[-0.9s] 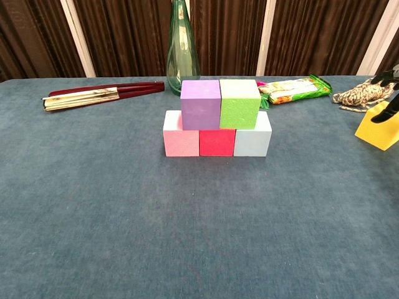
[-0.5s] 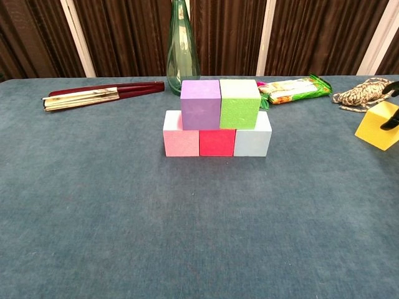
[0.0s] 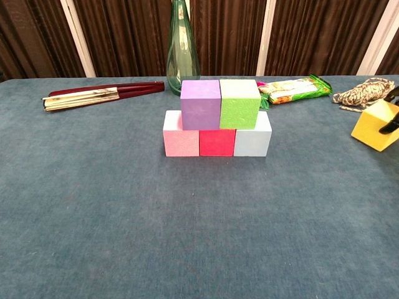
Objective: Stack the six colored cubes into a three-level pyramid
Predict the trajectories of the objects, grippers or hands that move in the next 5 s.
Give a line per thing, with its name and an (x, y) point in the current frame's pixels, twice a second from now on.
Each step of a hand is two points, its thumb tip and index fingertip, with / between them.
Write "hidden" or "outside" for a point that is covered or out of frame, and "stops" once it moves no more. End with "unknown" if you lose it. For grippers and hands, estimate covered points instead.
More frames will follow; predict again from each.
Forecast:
yellow cube: (378, 125) (368, 68) (307, 17) (239, 33) (229, 48) (220, 56) (217, 60) (222, 65) (223, 66) (224, 68) (225, 71)
black five-fingered robot hand: (381, 131)/(384, 103) (375, 77)/(375, 45) (321, 17)/(314, 0) (251, 39)/(234, 9) (240, 54)/(221, 23) (231, 63)/(209, 31) (228, 67)/(203, 36) (233, 71)/(206, 42) (234, 72)/(207, 43) (235, 74)/(208, 45) (236, 77)/(208, 48)

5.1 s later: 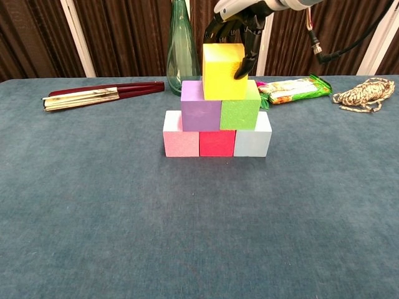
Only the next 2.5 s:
black five-fingered robot hand: (236, 77)/(208, 49) (239, 78)/(200, 48) (249, 71)/(209, 39) (292, 53)/(265, 14) (381, 45)/(398, 12) outside

